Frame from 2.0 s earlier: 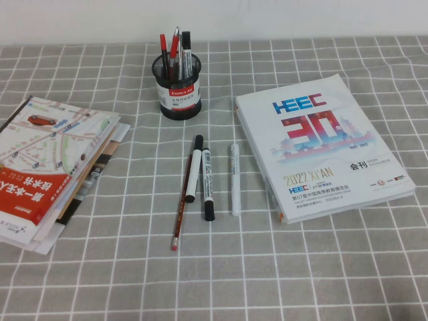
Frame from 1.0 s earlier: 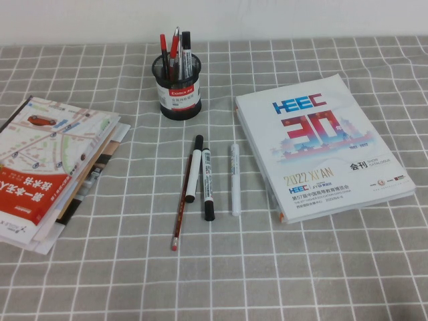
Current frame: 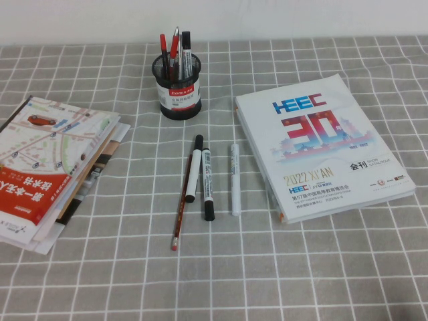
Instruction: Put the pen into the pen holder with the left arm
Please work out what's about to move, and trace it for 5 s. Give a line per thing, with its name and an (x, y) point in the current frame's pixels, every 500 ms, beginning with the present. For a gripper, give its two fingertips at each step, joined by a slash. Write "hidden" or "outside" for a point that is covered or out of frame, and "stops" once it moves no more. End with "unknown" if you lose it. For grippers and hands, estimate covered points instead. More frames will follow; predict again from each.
red pencil with eraser: (182, 202) (182, 202) (182, 202) (182, 202) (182, 202) (182, 202) (183, 203) (174, 123) (166, 44) (161, 18) (166, 19)
white marker with black cap: (194, 169) (194, 169) (194, 169) (194, 169) (194, 169) (194, 169) (205, 169) (210, 172) (216, 174) stops
white marker with black cap: (207, 185) (207, 185) (207, 185) (207, 185) (207, 185) (207, 185) (213, 185) (217, 186) (221, 188) stops
robot's left gripper: outside (6, 261)/(6, 261) (119, 233)/(119, 233) (191, 221)/(191, 221) (182, 216)/(197, 222) (178, 221)/(194, 228) (183, 223)/(186, 225) (183, 191)/(184, 191) (190, 75)/(192, 75) (173, 17)/(175, 17) (190, 29)/(192, 29)

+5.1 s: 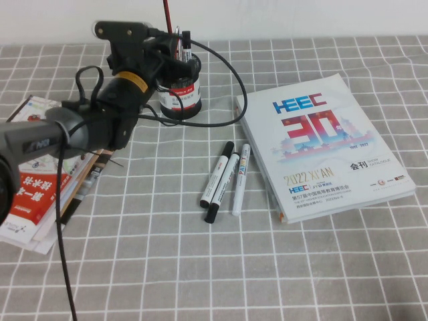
red pencil with eraser: (168, 19) (171, 25) (172, 31) (167, 41) (171, 57) stops
robot's left gripper: (191, 31)/(192, 31) (193, 40)/(194, 40) (194, 48)/(195, 49) (189, 51)/(200, 52) (178, 33)/(186, 35) (116, 42)/(117, 42) (37, 156)/(37, 156) (31, 216)/(31, 216) outside outside outside

